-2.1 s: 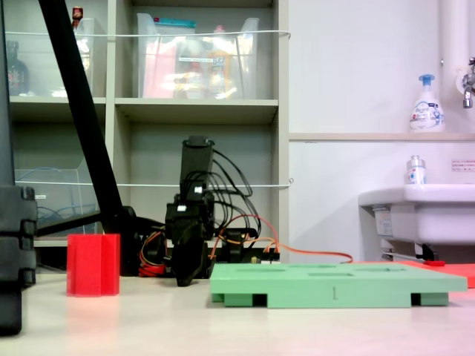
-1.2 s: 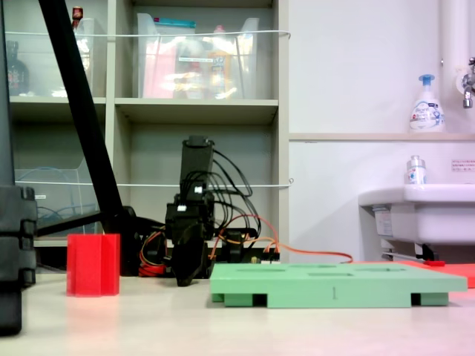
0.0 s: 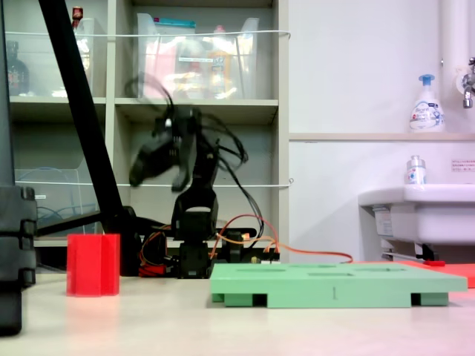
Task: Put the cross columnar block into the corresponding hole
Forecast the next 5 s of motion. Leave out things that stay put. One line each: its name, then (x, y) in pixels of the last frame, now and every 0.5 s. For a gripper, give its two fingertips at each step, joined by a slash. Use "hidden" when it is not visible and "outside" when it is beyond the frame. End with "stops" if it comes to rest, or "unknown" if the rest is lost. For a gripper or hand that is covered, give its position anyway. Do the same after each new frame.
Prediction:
red cross-shaped block: (94, 265) (94, 265) (94, 265) (94, 265) (94, 264) (105, 255) (169, 221) (276, 205) (363, 223) (380, 231) (381, 233)
black robot gripper: (134, 185)/(177, 190) (99, 200)/(160, 220) (64, 216)/(142, 251) (52, 233)/(132, 270) (55, 241)/(128, 271) (75, 239)/(137, 256) (145, 210)/(203, 218) (250, 199)/(306, 194) (331, 223)/(387, 206) (348, 232)/(402, 214) (349, 233)/(404, 216)

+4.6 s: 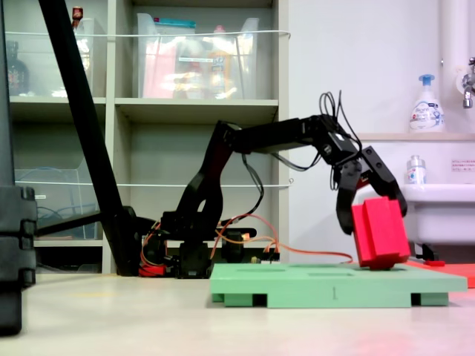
black robot gripper: (349, 233)/(403, 216) (349, 232)/(404, 216) (346, 233)/(402, 218) (342, 241)/(398, 228) (346, 244)/(402, 231) (349, 243)/(406, 230) (350, 242)/(407, 230) (349, 242)/(406, 230) (348, 242)/(405, 229) (344, 238)/(401, 226) (343, 237)/(399, 226)

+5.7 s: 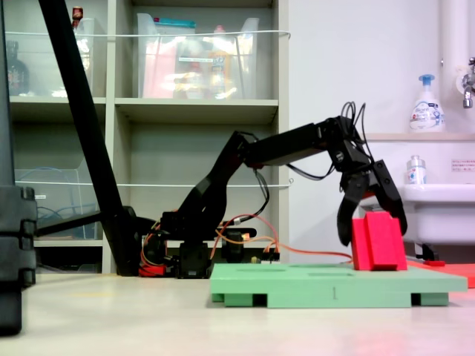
red cross-shaped block: (379, 244) (379, 240) (380, 239) (371, 224) (367, 228) (370, 236) (374, 240) (376, 240) (368, 239) (358, 233) (364, 229)
black robot gripper: (346, 245)/(402, 234) (347, 240)/(405, 228) (349, 240)/(407, 225) (339, 222)/(397, 209) (337, 224)/(394, 214) (341, 229)/(397, 220) (346, 231)/(402, 221) (349, 231)/(406, 220) (341, 229)/(398, 220) (332, 221)/(388, 214) (338, 216)/(394, 208)

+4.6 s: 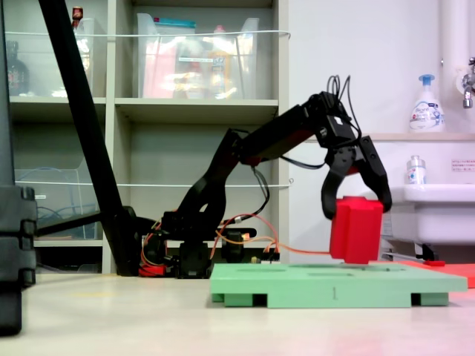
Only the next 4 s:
red cross-shaped block: (356, 230) (366, 228) (375, 238) (380, 245) (381, 259) (377, 259) (380, 264) stops
black robot gripper: (330, 218)/(387, 211) (340, 215)/(396, 207) (350, 224)/(405, 217) (353, 233)/(409, 223) (354, 249)/(411, 240) (309, 208)/(389, 221) (313, 111)/(320, 118) (166, 99)/(183, 111) (189, 285)/(191, 286)

